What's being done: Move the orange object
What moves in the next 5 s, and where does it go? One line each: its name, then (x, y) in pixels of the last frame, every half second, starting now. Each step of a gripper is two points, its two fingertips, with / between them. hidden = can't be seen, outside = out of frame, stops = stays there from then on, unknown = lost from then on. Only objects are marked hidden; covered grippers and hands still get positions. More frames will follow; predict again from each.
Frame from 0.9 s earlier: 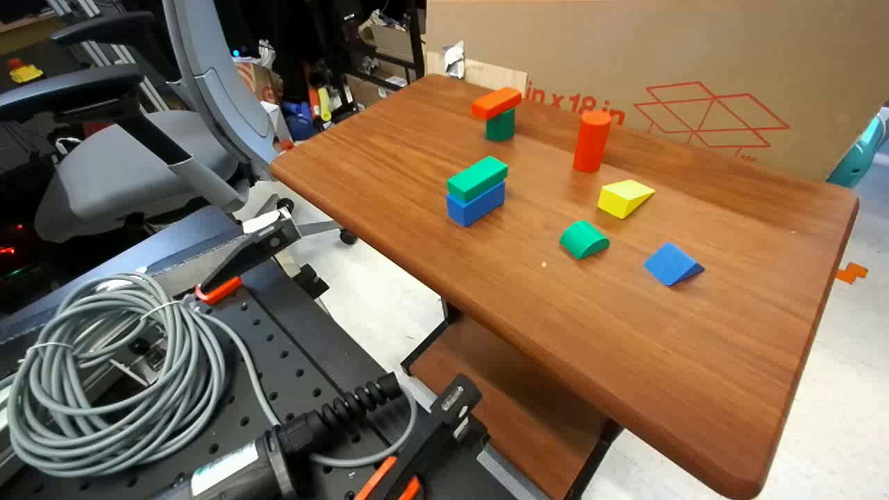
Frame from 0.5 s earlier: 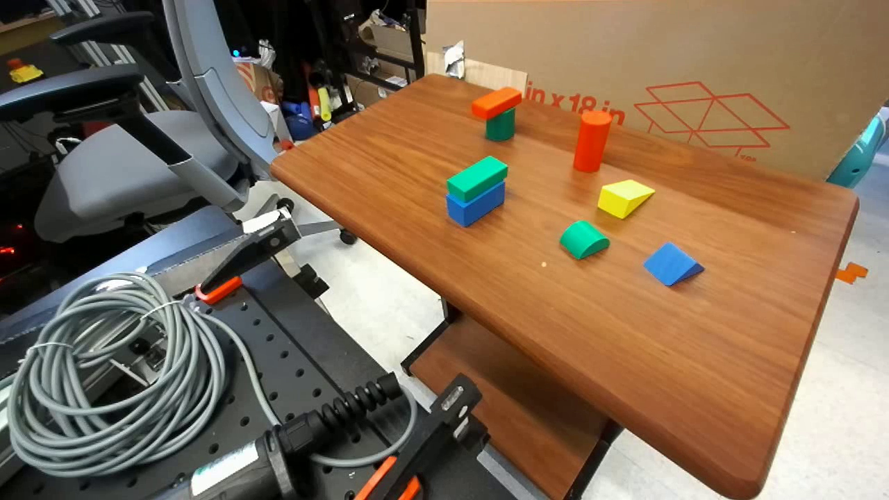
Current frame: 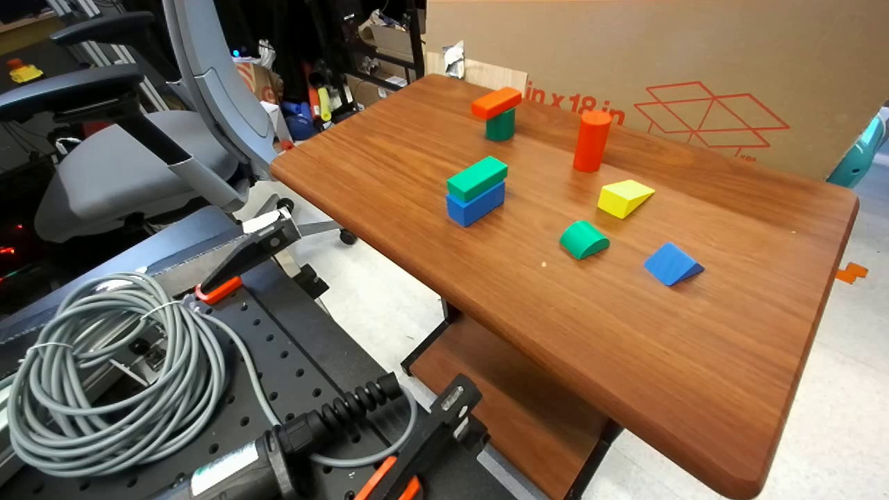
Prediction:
gripper: outside outside outside outside (491, 6)/(427, 3) (503, 19)/(446, 15) (512, 51)/(458, 45) (524, 88)/(471, 81) (527, 111)/(479, 104) (514, 117)/(493, 115) (509, 116)/(490, 114)

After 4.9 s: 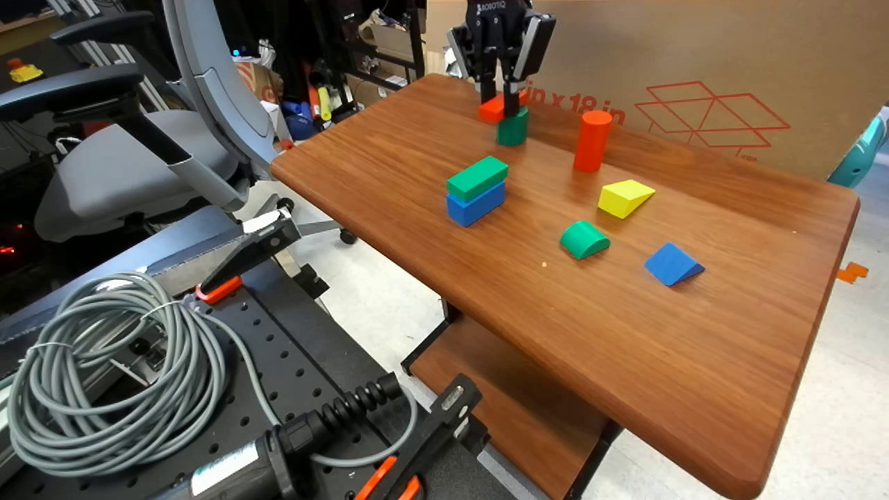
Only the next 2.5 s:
orange rectangular block: (503, 106) (452, 118) (381, 161) (381, 166) stops
gripper: (511, 116)/(491, 115) (464, 125)/(444, 126) (393, 165)/(373, 167) (389, 169)/(363, 172) (379, 139)/(316, 144) (347, 39)/(265, 54)

